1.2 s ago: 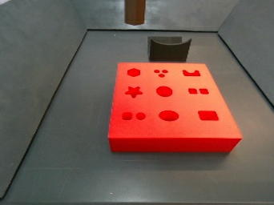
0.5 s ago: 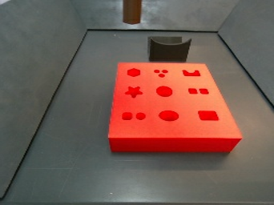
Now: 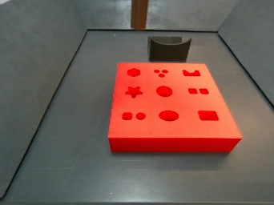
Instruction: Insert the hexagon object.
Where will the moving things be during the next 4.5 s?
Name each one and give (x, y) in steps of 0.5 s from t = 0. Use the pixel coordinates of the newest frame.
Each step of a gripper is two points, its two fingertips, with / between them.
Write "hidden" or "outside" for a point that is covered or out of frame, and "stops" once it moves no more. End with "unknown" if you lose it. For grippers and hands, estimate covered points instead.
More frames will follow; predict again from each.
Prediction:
brown hexagonal peg: (140, 7) (146, 21) (149, 29) (147, 34) (139, 40) (136, 48) (134, 52) (134, 54) (133, 59) (132, 62)
robot gripper: outside (137, 15)/(157, 15) (140, 25)/(160, 25) (138, 30)/(157, 30) (129, 38)/(149, 37) (127, 45)/(146, 45) (126, 50)/(144, 50) (125, 52)/(143, 52) (124, 57)/(142, 57) (123, 61)/(141, 61)

